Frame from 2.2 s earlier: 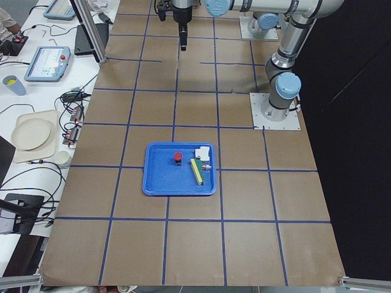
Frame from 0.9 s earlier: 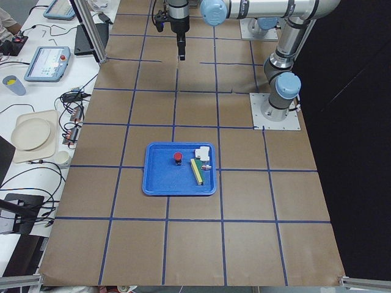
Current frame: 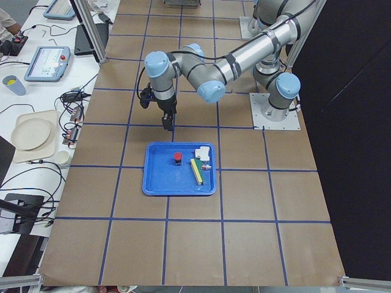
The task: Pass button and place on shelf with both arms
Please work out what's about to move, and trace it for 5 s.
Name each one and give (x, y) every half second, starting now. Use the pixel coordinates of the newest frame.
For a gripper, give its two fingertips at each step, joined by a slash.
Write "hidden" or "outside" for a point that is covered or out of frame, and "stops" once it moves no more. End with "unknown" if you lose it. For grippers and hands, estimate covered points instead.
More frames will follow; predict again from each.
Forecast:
red push button: (178, 159) (178, 159) (178, 159) (178, 159) (178, 159) (178, 159) (178, 159) (178, 159) (178, 159) (175, 147) (172, 112)
robot's left gripper: (172, 130)/(175, 114) (165, 165)/(172, 149) (166, 170)/(173, 154) (172, 163)/(177, 146) (172, 165)/(178, 149) (177, 164)/(181, 149) (178, 164)/(182, 150) (178, 164)/(181, 150) (180, 162)/(181, 154) (178, 155)/(179, 148) (175, 112)/(175, 106)

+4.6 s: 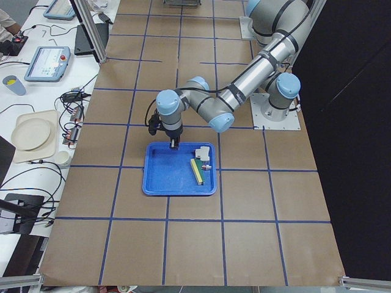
red push button: (175, 145) (172, 104) (168, 63) (166, 25) (173, 13) (179, 2) hidden hidden hidden hidden hidden
robot's left gripper: (177, 148)/(178, 142) (175, 103)/(175, 96) (169, 57)/(168, 49) (171, 30)/(169, 23) (178, 12)/(177, 6) (180, 10)/(180, 4) (183, 8)/(184, 2) stops
robot's right gripper: outside outside outside outside outside outside outside (171, 2)/(188, 1) outside outside (176, 1)/(193, 0)

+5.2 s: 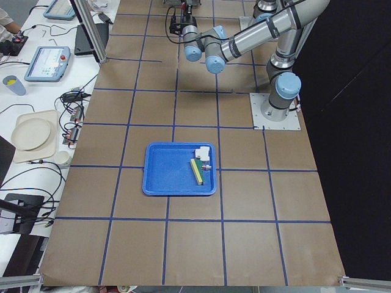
robot's left gripper: (184, 6)/outside (184, 6)/outside (185, 6)/(185, 0) (184, 9)/(185, 0) (185, 13)/outside (179, 33)/(177, 16) (174, 67)/(172, 49) (176, 74)/(176, 60) (185, 55)/(186, 42) (187, 53)/(187, 40) (188, 52)/(187, 40)
robot's right gripper: (177, 2)/(193, 1) (179, 3)/(191, 2) (181, 3)/(188, 3) (181, 2)/(187, 2) (180, 3)/(186, 2) outside outside outside outside outside outside

